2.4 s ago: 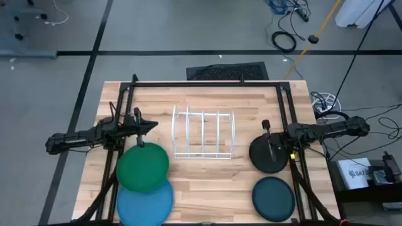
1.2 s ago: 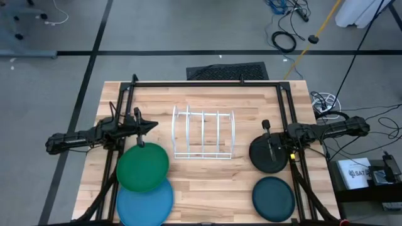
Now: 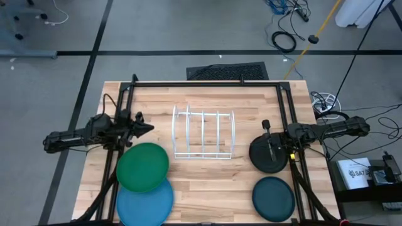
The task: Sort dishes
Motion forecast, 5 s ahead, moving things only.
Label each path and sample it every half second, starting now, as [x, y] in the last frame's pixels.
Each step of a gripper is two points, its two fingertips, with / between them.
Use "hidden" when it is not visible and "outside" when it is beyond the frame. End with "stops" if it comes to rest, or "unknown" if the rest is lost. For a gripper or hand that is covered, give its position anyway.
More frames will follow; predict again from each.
robot's left gripper: [154, 128]/[154, 128] [151, 136]/[151, 137] [151, 143]/[151, 148] [148, 141]/[149, 148] [145, 140]/[148, 146] [144, 134]/[148, 139] [143, 140]/[147, 146] [146, 143]/[149, 149] [145, 138]/[148, 145] [149, 137]/[151, 144] [151, 136]/[152, 143]

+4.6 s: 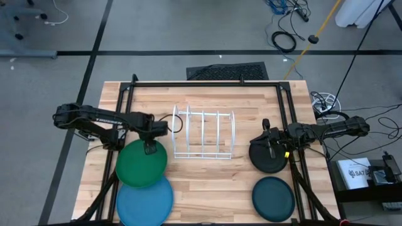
green plate: [141, 163] [141, 163] [141, 163] [141, 163] [141, 163] [141, 163] [141, 163] [143, 164] [149, 165] [151, 159] [158, 145]
white wire dish rack: [203, 134] [203, 134] [203, 134] [203, 134] [203, 134] [203, 134] [203, 134] [203, 134] [203, 134] [206, 134] [214, 134]
robot's left gripper: [150, 136]/[151, 144] [152, 137]/[153, 144] [152, 138]/[154, 145] [149, 135]/[151, 141] [138, 136]/[141, 143] [140, 137]/[142, 144] [142, 139]/[144, 145] [144, 141]/[145, 144] [142, 144]/[142, 144] [138, 137]/[138, 137] [144, 124]/[144, 124]

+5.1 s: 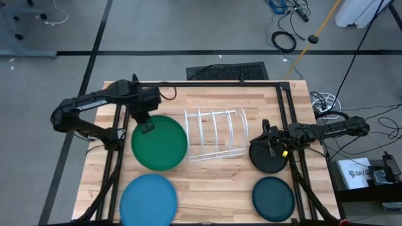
green plate: [160, 143] [169, 124] [192, 109] [202, 118] [200, 113] [198, 110] [197, 112] [197, 112] [197, 112] [197, 112] [196, 108]
robot's left gripper: [145, 121]/[145, 121] [148, 101]/[148, 101] [172, 84]/[172, 84] [188, 88]/[188, 88] [184, 84]/[184, 85] [178, 86]/[178, 86] [178, 86]/[178, 87] [178, 86]/[178, 87] [178, 86]/[178, 87] [177, 86]/[178, 86] [174, 84]/[175, 84]
robot's right gripper: [250, 142]/[250, 142] [250, 142]/[250, 142] [250, 142]/[250, 142] [251, 139]/[251, 139] [251, 138]/[251, 138] [251, 125]/[251, 125] [251, 125]/[251, 125] [249, 131]/[249, 131] [246, 133]/[246, 133] [242, 135]/[242, 135] [237, 137]/[237, 137]

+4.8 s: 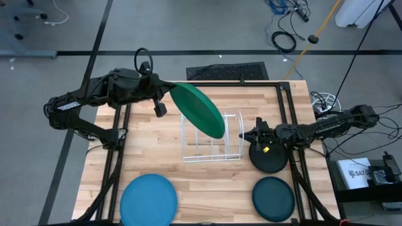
green plate: [197, 110] [195, 105] [193, 95] [192, 93] [192, 94] [192, 96] [192, 97] [192, 99] [193, 98] stops
robot's left gripper: [176, 85]/[176, 85] [173, 82]/[173, 83] [166, 77]/[166, 77] [164, 77]/[164, 78] [163, 78]/[164, 78] [163, 78]/[164, 79] [164, 80]/[165, 80] [165, 81]/[166, 81] [166, 81]/[166, 82] [167, 79]/[167, 79] [169, 79]/[170, 79]
robot's right gripper: [238, 136]/[238, 136] [236, 137]/[236, 137] [238, 138]/[238, 138] [243, 138]/[243, 138] [244, 136]/[244, 136] [240, 137]/[240, 137] [239, 139]/[239, 139] [244, 138]/[244, 138] [251, 127]/[251, 127] [252, 106]/[252, 106] [236, 103]/[239, 96]

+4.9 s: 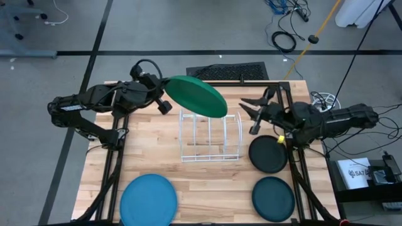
green plate: [195, 97] [195, 95] [195, 95] [197, 96] [199, 97] [203, 99] [208, 102] [212, 106] [210, 113] [202, 119] [195, 123]
robot's left gripper: [169, 79]/[170, 79] [168, 77]/[168, 77] [170, 77]/[170, 77] [172, 79]/[172, 79] [173, 80]/[175, 83] [166, 78]/[172, 87] [157, 80]/[162, 90] [158, 84]/[164, 92] [165, 88]/[170, 96] stops
robot's right gripper: [239, 103]/[240, 99] [229, 106]/[234, 92] [214, 104]/[220, 91] [211, 97]/[215, 89] [215, 91]/[215, 90] [226, 83]/[227, 82] [219, 97]/[219, 96] [219, 106]/[219, 105] [211, 115]/[211, 115] [202, 121]/[201, 120] [192, 126]/[192, 126]

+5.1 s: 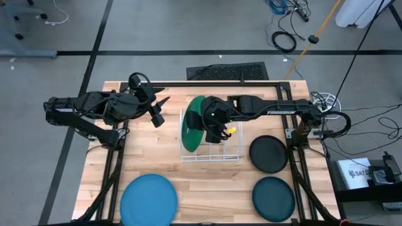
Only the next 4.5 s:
green plate: [194, 124] [190, 122] [185, 125] [185, 126] [185, 128] [185, 129] [185, 128] stops
robot's left gripper: [165, 88]/[170, 97] [165, 88]/[170, 97] [165, 88]/[170, 97] [165, 88]/[170, 97] [173, 108]/[176, 116] [168, 141]/[170, 149] [158, 164]/[159, 172] [154, 167]/[155, 174] [160, 169]/[160, 176] [160, 169]/[160, 176]
robot's right gripper: [191, 127]/[190, 127] [189, 126]/[187, 126] [189, 126]/[186, 125] [188, 124]/[183, 120] [205, 111]/[203, 105] [240, 95]/[240, 88] [247, 107]/[246, 100] [246, 114]/[245, 107] [232, 129]/[230, 123] [227, 133]/[224, 128]

